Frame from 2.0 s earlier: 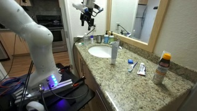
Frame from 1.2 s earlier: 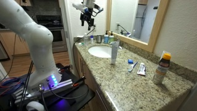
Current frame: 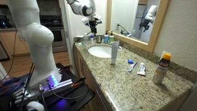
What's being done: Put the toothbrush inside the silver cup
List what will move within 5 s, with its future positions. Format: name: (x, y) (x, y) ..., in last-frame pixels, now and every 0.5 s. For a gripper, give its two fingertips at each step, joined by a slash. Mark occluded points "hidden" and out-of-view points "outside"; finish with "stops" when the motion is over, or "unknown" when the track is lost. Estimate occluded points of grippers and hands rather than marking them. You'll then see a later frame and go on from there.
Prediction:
gripper: (95, 36)/(92, 33) (97, 35)/(96, 31) (98, 35)/(97, 31) (98, 37)/(97, 34) (100, 38)/(99, 34) (100, 40)/(99, 36) (100, 42)/(99, 39) (100, 37)/(98, 34) (100, 37)/(98, 35) (101, 37)/(99, 35) (106, 28)/(104, 27)

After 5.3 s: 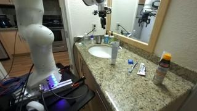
blue toothbrush: (133, 67) (133, 67) (133, 67) (133, 67) (133, 67) (133, 67) (133, 67) (133, 67) (133, 67) (133, 67) (138, 61)
gripper: (104, 29)/(103, 28) (121, 26)/(121, 25) (130, 27)/(131, 25) (137, 40)/(142, 37) (135, 42)/(141, 39) (132, 57)/(141, 55) (129, 62)/(138, 62) (128, 67)/(139, 68) (130, 68)/(138, 69) (132, 69)/(135, 69) (133, 68)/(135, 68)

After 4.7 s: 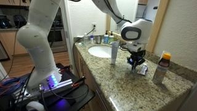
blue toothbrush: (134, 67) (141, 56) (138, 45) (129, 35) (124, 30) (114, 30) (104, 29) (97, 28) (98, 28) (99, 28) (99, 30)
gripper: (133, 69)/(134, 69) (139, 62)/(140, 61) (148, 35)/(149, 35) (138, 30)/(139, 29) (127, 29)/(127, 28) (110, 29)/(110, 28) (108, 28)/(108, 28) (99, 26)/(99, 26) (100, 26)/(99, 26) (100, 26)/(100, 26) (104, 31)/(103, 31)

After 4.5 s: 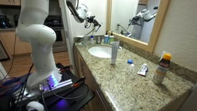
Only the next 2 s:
blue toothbrush: (99, 27) (99, 30) (99, 33) (99, 36) (99, 37)
gripper: (100, 26)/(100, 26) (104, 31)/(103, 31) (102, 33)/(102, 32) (99, 34)/(99, 32) (98, 25)/(98, 22)

